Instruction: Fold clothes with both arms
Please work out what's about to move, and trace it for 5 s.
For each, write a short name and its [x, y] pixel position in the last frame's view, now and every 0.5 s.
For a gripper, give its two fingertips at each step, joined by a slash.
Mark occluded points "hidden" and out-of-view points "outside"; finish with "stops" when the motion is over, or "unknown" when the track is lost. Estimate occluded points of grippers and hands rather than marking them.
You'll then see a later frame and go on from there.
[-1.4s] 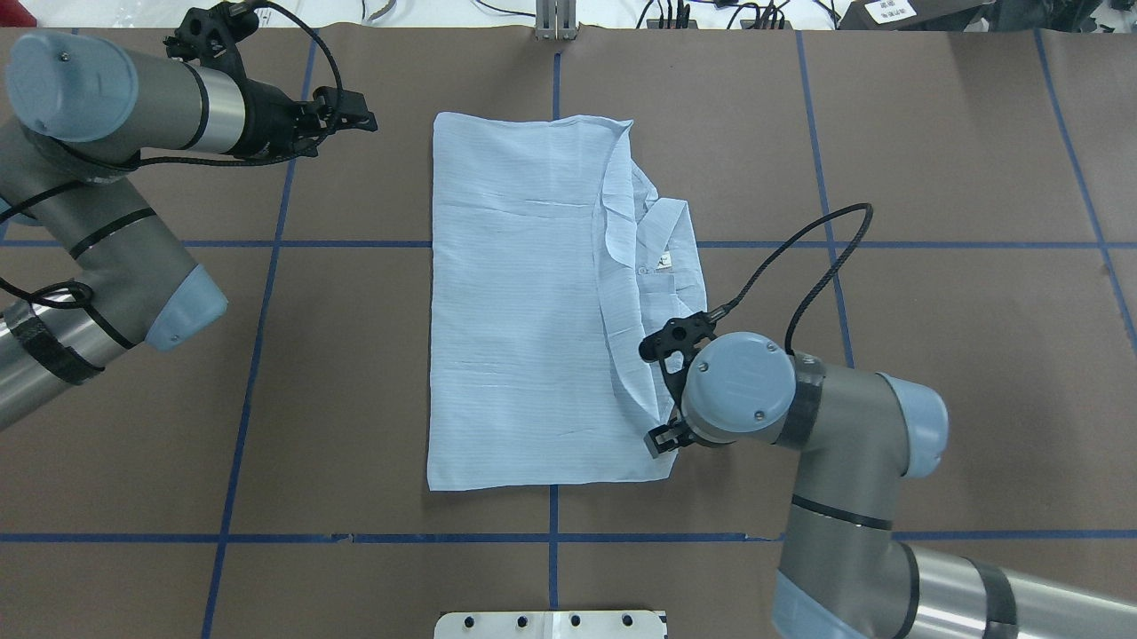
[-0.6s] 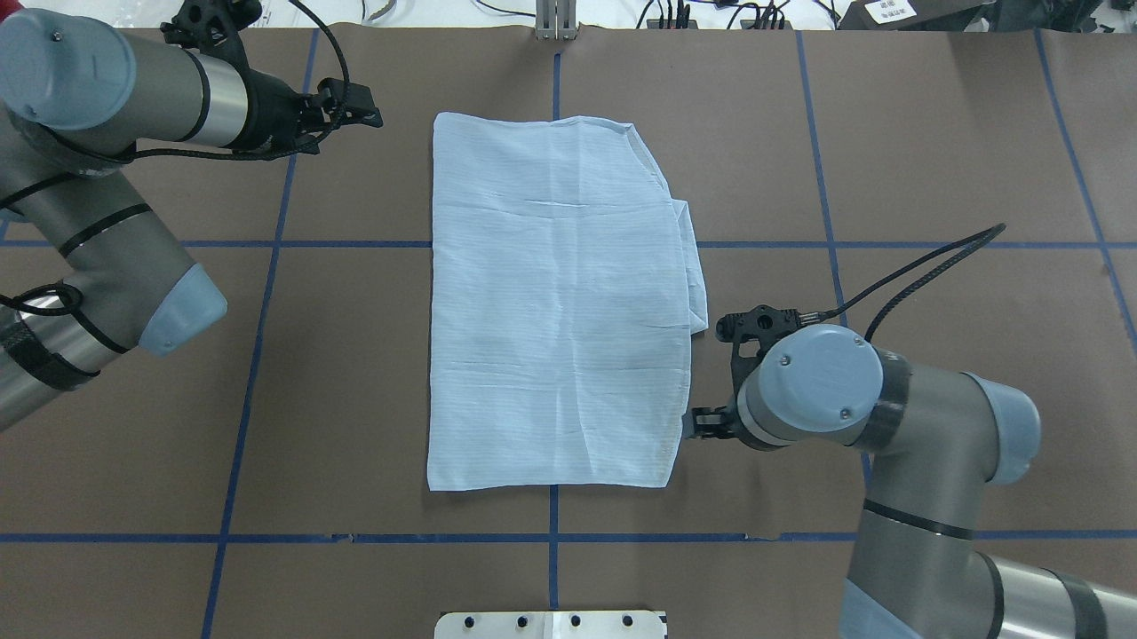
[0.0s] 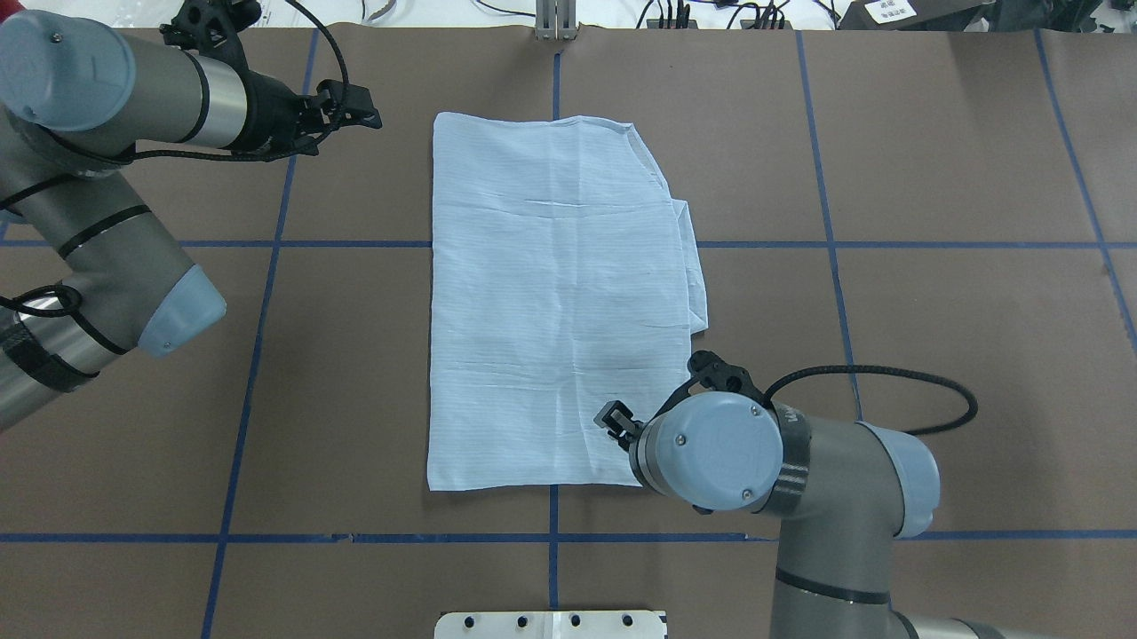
robot's left gripper: [319, 145]/[377, 121] [325, 149]/[383, 125] [331, 151]/[389, 128] [333, 153]/[391, 130] [334, 154]/[392, 131] [337, 156]/[396, 132] [341, 160]/[399, 136] [355, 178]/[413, 152] [420, 350]/[472, 313] [426, 481]/[479, 442] [426, 502]/[471, 467]
robot's right gripper: [619, 435]/[676, 482] [623, 444]/[658, 509] [633, 430]/[664, 493] [625, 438]/[655, 497] [626, 445]/[654, 502] [627, 445]/[652, 492] [633, 455]/[640, 468] [633, 451]/[633, 452] stops

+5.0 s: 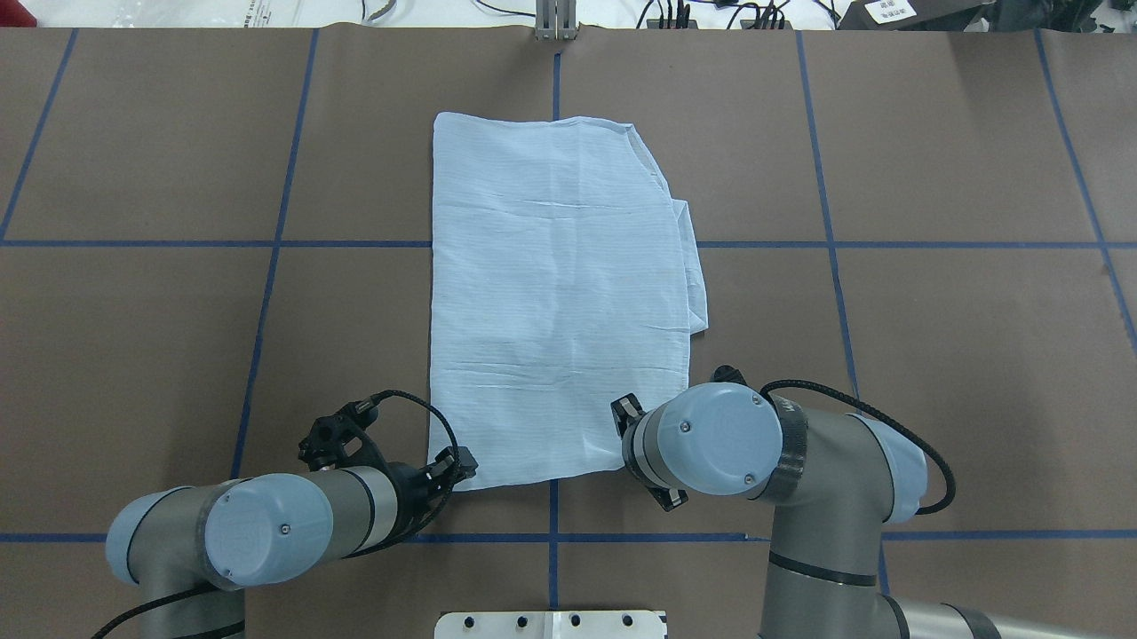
light blue shirt: [558, 302] [558, 314] [559, 327] [560, 339] [560, 308] [556, 287] [554, 274] [552, 265] stops
robot's left gripper: [425, 502]/[471, 467] [448, 486]/[456, 480] [455, 494]/[455, 494] [444, 496]/[444, 495] [442, 321]/[443, 320] [434, 219]/[435, 219] [437, 179]/[437, 179] [415, 166]/[436, 155] [378, 159]/[430, 136] [264, 158]/[320, 150] [50, 147]/[106, 160]
robot's right gripper: [632, 454]/[632, 455] [634, 455]/[634, 456] [638, 471]/[639, 472] [663, 464]/[664, 465] [637, 310]/[638, 311] [594, 204]/[595, 205] [592, 178]/[592, 178] [584, 153]/[599, 173] [635, 110]/[679, 151] [850, 121]/[911, 138] [1083, 141]/outside

